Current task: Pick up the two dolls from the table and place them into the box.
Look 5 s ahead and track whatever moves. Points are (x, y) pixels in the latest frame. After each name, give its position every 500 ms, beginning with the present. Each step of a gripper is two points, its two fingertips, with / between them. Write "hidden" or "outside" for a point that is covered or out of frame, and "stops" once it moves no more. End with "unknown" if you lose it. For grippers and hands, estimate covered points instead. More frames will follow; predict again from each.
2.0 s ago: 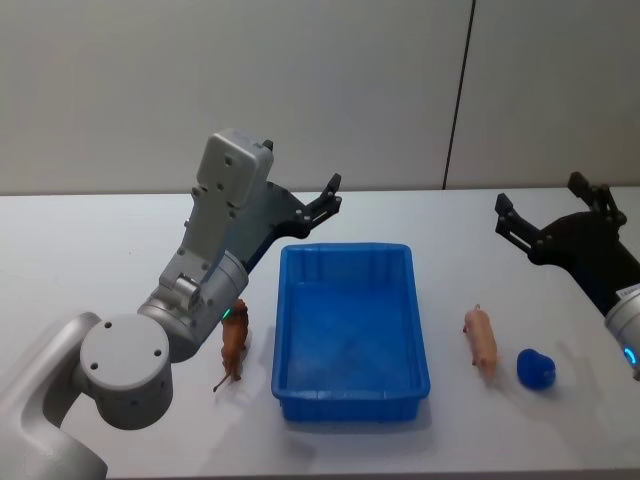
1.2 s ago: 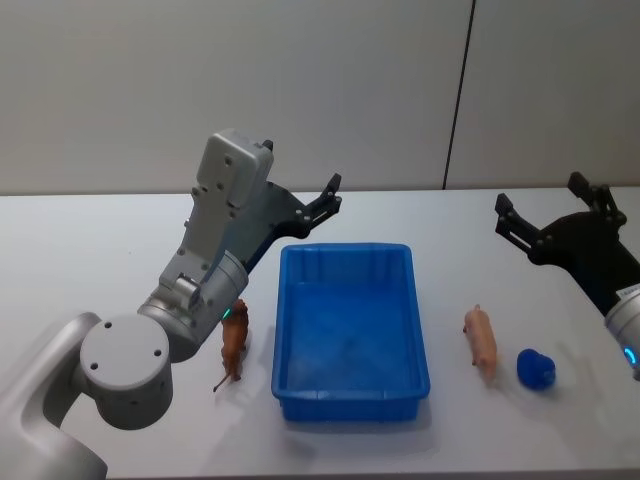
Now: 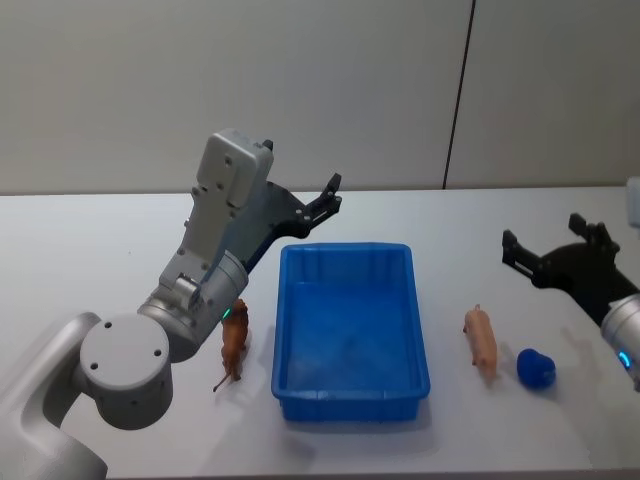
blue toy figure: (536, 369) (536, 369) (536, 369) (536, 369) (536, 368) (516, 335) (496, 302) (476, 269) (398, 271) (329, 348) (316, 382)
robot's right gripper: (510, 241)/(572, 224) (515, 289)/(574, 273) (521, 335)/(577, 318) (521, 371)/(575, 352) (518, 375)/(558, 359) (518, 364)/(544, 353) (506, 316)/(528, 307) (454, 271)/(471, 261) (379, 265)/(391, 255) (317, 281)/(348, 253) (338, 281)/(383, 247)

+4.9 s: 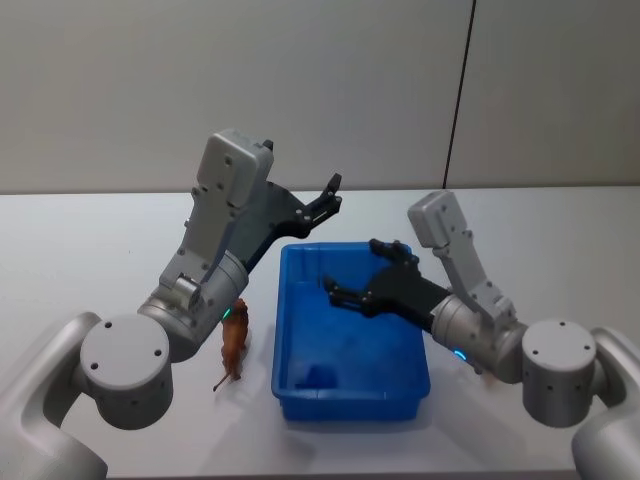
pink toy pig: (481, 343) (481, 343) (481, 342) (480, 341) (480, 340) (476, 336) (467, 319) (446, 281) (395, 308) (355, 355) (345, 369)
robot's right gripper: (329, 282)/(374, 247) (380, 284)/(431, 255) (441, 308)/(495, 286) (462, 337)/(517, 319) (457, 350)/(510, 333) (458, 347)/(491, 337) (457, 330)/(477, 324) (439, 291)/(458, 283) (387, 262)/(407, 251) (341, 267)/(381, 238) (367, 265)/(417, 236)

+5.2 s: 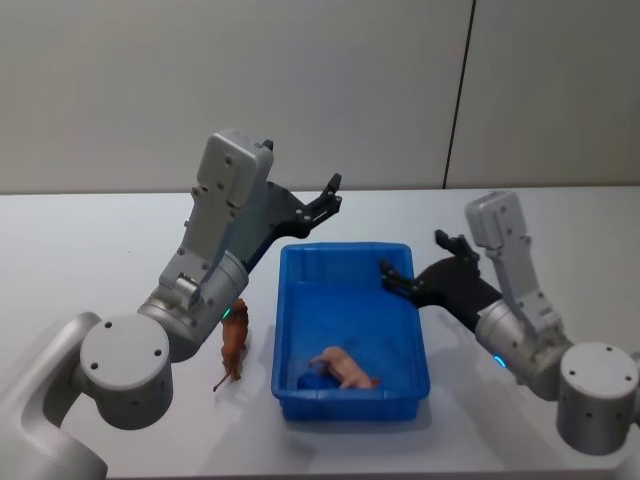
brown toy lion: (234, 337) (234, 337) (234, 337) (234, 337) (234, 337) (234, 337) (234, 337) (233, 335) (230, 331) (228, 326) (241, 285)
robot's left gripper: (267, 146)/(331, 178) (266, 147)/(330, 179) (244, 169)/(309, 193) (222, 208)/(286, 221) (212, 252)/(274, 262) (203, 297)/(262, 308) (198, 318)/(255, 331) (196, 325)/(251, 339) (200, 336)/(240, 348) (211, 341)/(228, 346) (217, 298)/(234, 304)
robot's right gripper: (386, 265)/(438, 238) (453, 270)/(511, 251) (494, 278)/(555, 263) (506, 280)/(568, 267) (509, 281)/(572, 268) stops

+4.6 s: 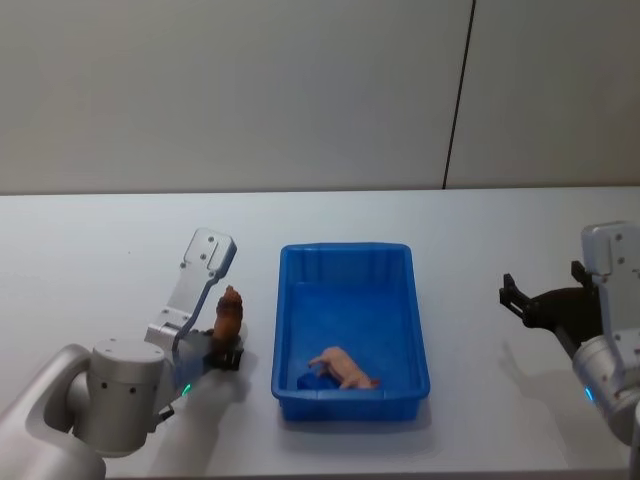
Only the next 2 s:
brown toy lion: (227, 325) (244, 276) (270, 245) (331, 287) (380, 321)
robot's left gripper: (212, 336)/(229, 341) (219, 289)/(237, 296) (250, 236)/(268, 245) (296, 205)/(321, 221) (326, 188)/(371, 226)

